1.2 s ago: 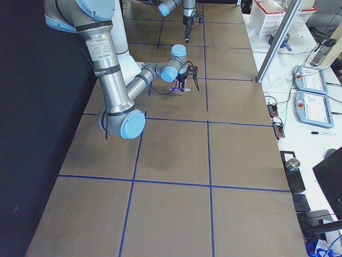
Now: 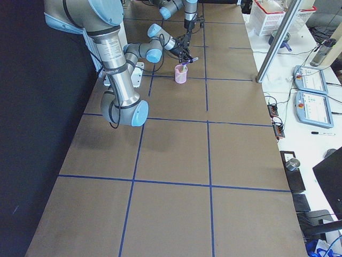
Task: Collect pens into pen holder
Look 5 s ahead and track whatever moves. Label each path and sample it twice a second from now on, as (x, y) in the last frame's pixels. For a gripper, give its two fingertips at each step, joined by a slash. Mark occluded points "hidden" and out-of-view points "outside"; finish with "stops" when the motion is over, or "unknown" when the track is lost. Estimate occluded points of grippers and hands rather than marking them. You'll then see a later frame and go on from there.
purple pen: (189, 61) (187, 63) (185, 64) (183, 66) (183, 70) (183, 73) (183, 73) hidden hidden hidden hidden
robot's left gripper: (189, 41)/(187, 47) (189, 42)/(188, 47) (189, 42)/(188, 47) (189, 42)/(188, 47) (189, 42)/(188, 47) (189, 42)/(188, 47) (189, 41)/(187, 47) (190, 39)/(189, 45) (194, 31)/(192, 37) (197, 18)/(194, 23) (197, 2)/(194, 7)
robot's right gripper: (193, 60)/(193, 63) (190, 59)/(190, 61) (187, 63)/(187, 65) (186, 63)/(186, 65) (186, 60)/(185, 67) (186, 54)/(185, 64) (188, 55)/(186, 65) (188, 62)/(188, 71) (193, 72)/(195, 82) (200, 91)/(206, 102) (196, 122)/(204, 135)

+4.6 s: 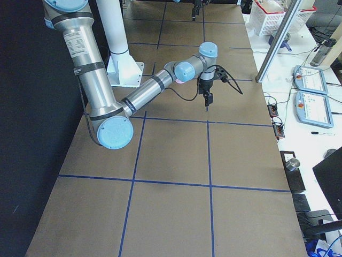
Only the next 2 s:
robot's left gripper: (197, 15)/(194, 21) outside/(193, 5) outside outside outside
robot's right gripper: (200, 96)/(207, 107) (194, 127)/(202, 141) (176, 154)/(180, 172) (168, 161)/(170, 180) (168, 162)/(170, 180)

